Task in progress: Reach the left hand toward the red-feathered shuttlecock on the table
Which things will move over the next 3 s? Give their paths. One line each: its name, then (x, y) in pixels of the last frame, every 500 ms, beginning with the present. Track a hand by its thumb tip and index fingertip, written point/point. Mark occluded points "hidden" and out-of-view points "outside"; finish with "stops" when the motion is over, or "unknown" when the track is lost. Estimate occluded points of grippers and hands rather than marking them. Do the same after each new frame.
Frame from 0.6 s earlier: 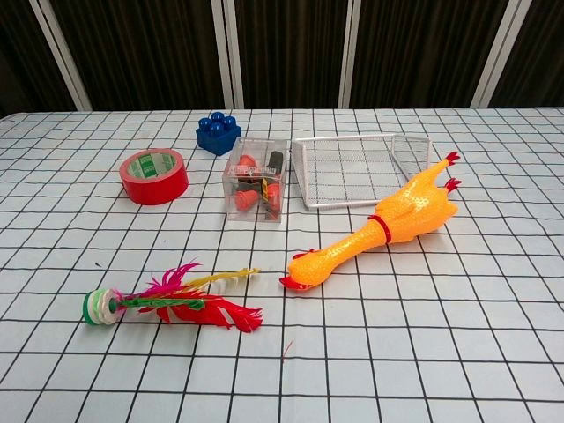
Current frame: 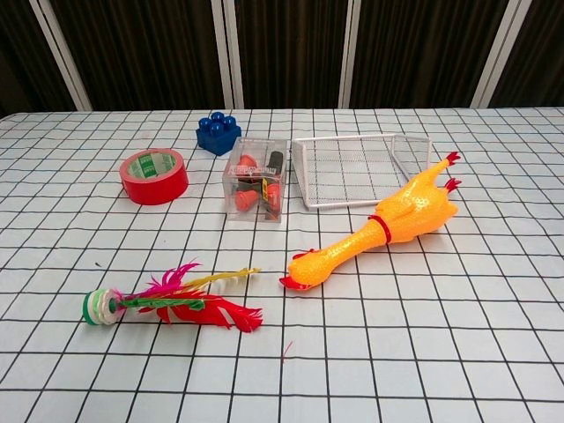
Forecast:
red-feathered shuttlecock: (170, 303) (170, 303) (170, 303) (169, 303) (169, 297) (174, 258) (183, 203)
five-fingered robot hand: outside (71, 285)/(106, 227) (159, 310)/(184, 267) (198, 312)/(207, 293) (193, 293)/(194, 288) (177, 246)/(179, 241) (150, 206)/(152, 200)

